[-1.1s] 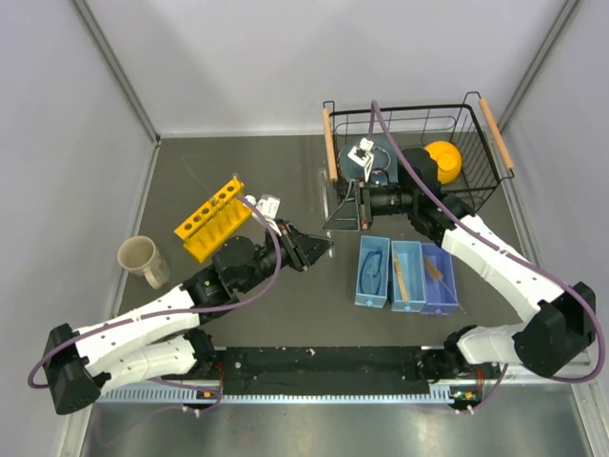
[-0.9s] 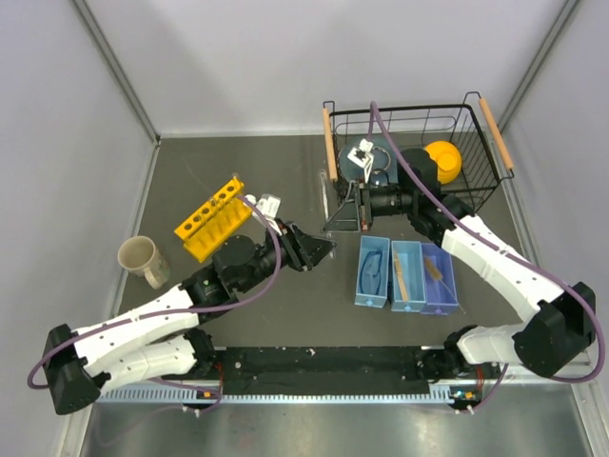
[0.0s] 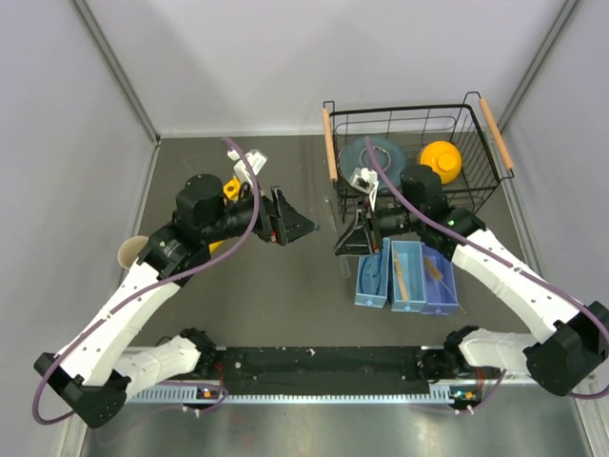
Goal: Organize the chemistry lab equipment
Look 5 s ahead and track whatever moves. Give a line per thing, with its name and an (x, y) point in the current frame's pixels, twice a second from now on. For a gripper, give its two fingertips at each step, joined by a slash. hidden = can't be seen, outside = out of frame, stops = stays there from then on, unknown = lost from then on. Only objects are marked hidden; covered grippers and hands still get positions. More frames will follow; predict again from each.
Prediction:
clear glass test tube: (337, 238) (337, 245) (337, 250) (331, 252) (286, 252) hidden hidden hidden (191, 229) (191, 231) hidden
robot's left gripper: (299, 218)/(319, 224) (309, 211)/(329, 218) (324, 218)/(333, 220) (326, 225)/(328, 226) (260, 226)/(264, 227) (180, 204)/(186, 202) (175, 200)/(180, 198) (177, 203)/(182, 201) (183, 217)/(188, 216) (166, 220)/(197, 209) (168, 208)/(202, 198)
robot's right gripper: (333, 251)/(333, 249) (334, 259)/(334, 257) (333, 262)/(334, 259) (334, 265)/(334, 262) (356, 262)/(356, 235) (376, 272)/(379, 244) (377, 272)/(380, 243) (378, 272)/(381, 243) (378, 273)/(381, 243) (382, 269)/(387, 240) (400, 223)/(419, 191)

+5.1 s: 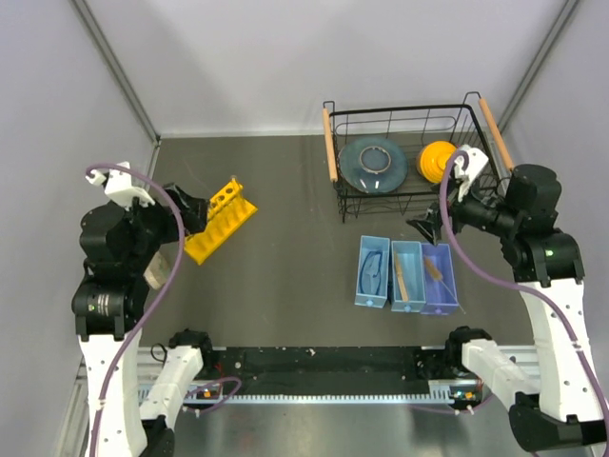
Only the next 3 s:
robot's left gripper: (171, 207)/(206, 198) (196, 210)/(226, 211) (196, 218)/(227, 223) (191, 226)/(224, 232) (183, 235)/(218, 241) stops
robot's right gripper: (407, 217)/(431, 187) (434, 188)/(473, 179) (460, 184)/(505, 181) (460, 190)/(504, 188) (454, 193)/(497, 189) (449, 201)/(491, 196) (448, 204)/(489, 198)

